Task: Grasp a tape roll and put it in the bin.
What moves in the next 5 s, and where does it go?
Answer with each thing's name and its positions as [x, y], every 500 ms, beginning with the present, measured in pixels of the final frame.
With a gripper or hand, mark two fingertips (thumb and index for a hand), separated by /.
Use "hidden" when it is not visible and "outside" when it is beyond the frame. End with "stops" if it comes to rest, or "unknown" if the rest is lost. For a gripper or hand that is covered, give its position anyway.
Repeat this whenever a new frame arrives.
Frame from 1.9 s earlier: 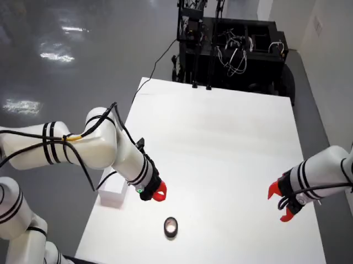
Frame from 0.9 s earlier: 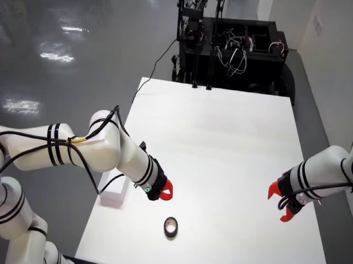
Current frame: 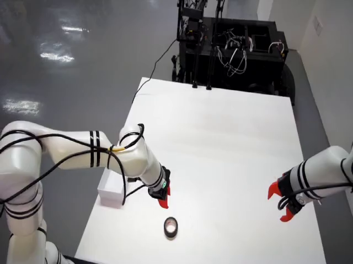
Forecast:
black tape roll: [171, 227] [171, 227] [171, 227] [171, 227] [171, 227] [171, 227] [171, 227] [169, 222] [161, 199] [152, 175] [135, 155]
gripper: [169, 187]/[164, 206] [174, 195]/[171, 219] [173, 209]/[171, 232] [169, 217]/[168, 239] [168, 220]/[167, 242] [173, 222]/[171, 243] [174, 228]/[173, 239] [173, 233]/[173, 234] [173, 225]/[173, 226] [161, 188]/[161, 188] [139, 161]/[139, 162]

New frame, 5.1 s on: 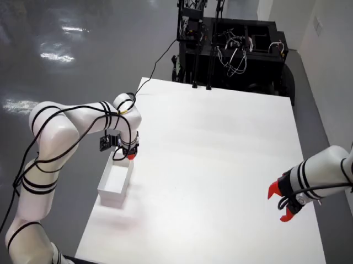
black tape roll: [131, 151] [115, 152] [115, 161] [117, 179] [117, 179] [117, 179] [117, 179] [117, 179] [117, 179] [117, 179] hidden
human hand: outside outside outside outside outside outside outside outside outside [105, 173]/[116, 172] [122, 161]/[132, 160]
gripper: [134, 158]/[134, 159] [117, 158]/[117, 159] [118, 167]/[118, 167] [117, 163]/[120, 177] [121, 163]/[121, 163] [140, 152]/[140, 152] [162, 175]/[162, 175] [170, 202]/[170, 202] [169, 201]/[169, 201] [168, 189]/[168, 189] [169, 186]/[169, 186]

